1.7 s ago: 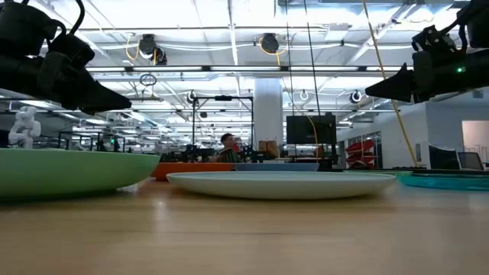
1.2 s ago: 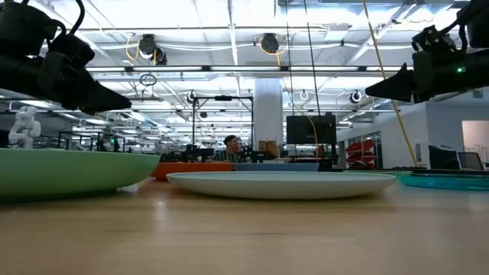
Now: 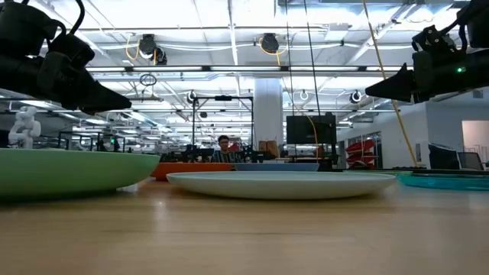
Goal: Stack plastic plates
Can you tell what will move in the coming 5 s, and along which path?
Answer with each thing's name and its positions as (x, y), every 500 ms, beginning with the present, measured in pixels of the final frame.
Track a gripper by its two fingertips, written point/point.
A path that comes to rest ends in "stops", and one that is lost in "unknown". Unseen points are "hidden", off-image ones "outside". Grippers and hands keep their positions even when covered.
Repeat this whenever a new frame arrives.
robot's left gripper: (130, 104)/(127, 102) (130, 104)/(127, 102) (135, 87)/(134, 78) (136, 60)/(135, 51) (135, 38)/(134, 30) (122, 26)/(122, 18) (122, 30)/(121, 23) (121, 35)/(120, 28) stops
robot's right gripper: (367, 100)/(368, 101) (366, 91)/(367, 92) (361, 78)/(361, 83) (331, 67)/(331, 72) (269, 62)/(271, 66) (204, 87)/(208, 89) (154, 103)/(159, 105) (153, 130)/(159, 133) (154, 142)/(170, 145) (147, 155)/(163, 158) (143, 151)/(160, 155)

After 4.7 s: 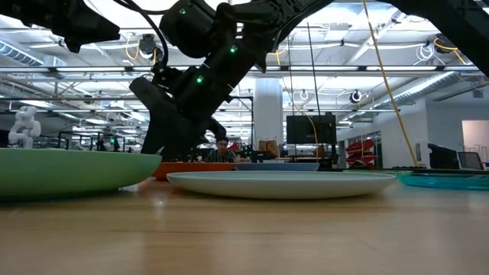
light green plastic plate: (55, 173) (56, 173) (60, 173) (63, 138) (83, 66) (134, 37) (194, 87) (254, 138) (279, 161) (281, 166) (281, 166)
robot's left gripper: (120, 38)/(119, 32) (120, 38)/(119, 32) (120, 39)/(119, 34) (120, 39)/(119, 33) (120, 39)/(119, 32) (120, 38)/(119, 32) (120, 38)/(119, 31) (120, 37)/(120, 30) (121, 34)/(120, 27) (131, 43)/(132, 36) (167, 69)/(170, 64)
robot's right gripper: (146, 154)/(162, 157) (141, 165)/(158, 168) (135, 166)/(146, 168) (126, 155)/(126, 155) (136, 94)/(137, 94) (183, 87)/(183, 87) (265, 103)/(265, 104) (299, 143)/(299, 143) (301, 152)/(304, 153) (293, 135)/(300, 140) (284, 71)/(288, 75)

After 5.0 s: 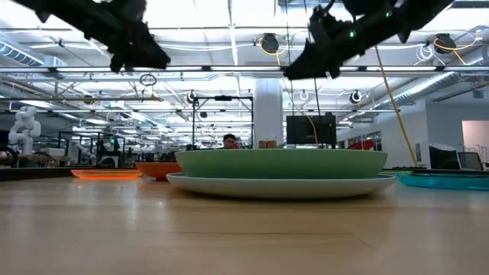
robot's left gripper: (167, 69)/(170, 64) (167, 110)/(168, 107) (176, 132)/(179, 130) (174, 134)/(173, 135) (179, 139)/(181, 140) (178, 148)/(179, 148) (174, 154)/(177, 156) stops

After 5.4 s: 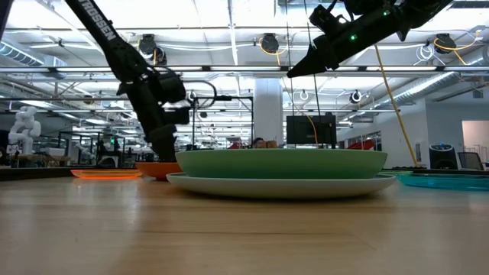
red-orange plastic plate: (185, 171) (182, 155) (181, 161) (177, 157) (183, 129) (213, 122) (244, 115) (263, 118) (264, 135) (263, 145) hidden
robot's left gripper: (173, 168)/(175, 169) (171, 174)/(173, 176) (170, 175)/(170, 176) (163, 151)/(163, 151) (168, 111)/(168, 111) (194, 86)/(194, 86) (218, 110)/(218, 109) (223, 131)/(223, 131) (221, 136)/(222, 135) (222, 135)/(224, 133) (221, 121)/(227, 115)
robot's right gripper: (287, 75)/(290, 75) (287, 75)/(290, 74) (287, 75)/(290, 74) (287, 74)/(290, 74) (287, 74)/(290, 74) (287, 74)/(290, 74) (290, 65)/(293, 66) stops

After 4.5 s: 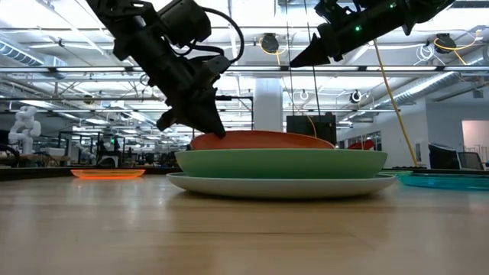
robot's left gripper: (222, 135)/(224, 133) (221, 121)/(227, 115) (198, 29)/(199, 25) (166, 22)/(167, 18) (143, 24)/(143, 20) (135, 24)/(135, 19) stops
robot's right gripper: (290, 65)/(293, 65) (290, 64)/(293, 66) (285, 67)/(291, 73) (259, 89)/(267, 95) (296, 131)/(305, 131) (311, 159)/(320, 157) (304, 166)/(314, 165) (300, 166)/(310, 165) (299, 165)/(308, 165) (299, 176)/(308, 175) (299, 177)/(305, 177)

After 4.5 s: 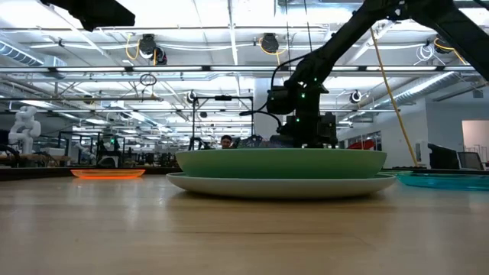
blue plastic plate: (271, 154) hidden hidden (252, 147) (241, 98) (256, 112) (261, 134) (265, 150) (266, 149) (266, 149) (270, 148)
robot's right gripper: (299, 176)/(308, 175) (299, 177)/(305, 177) (294, 167)/(296, 167) (281, 144)/(281, 144) (264, 116)/(264, 116) (282, 124)/(282, 124) (286, 135)/(286, 135) (283, 134)/(288, 136) (250, 127)/(253, 130) (258, 165)/(258, 165) (278, 170)/(278, 170)

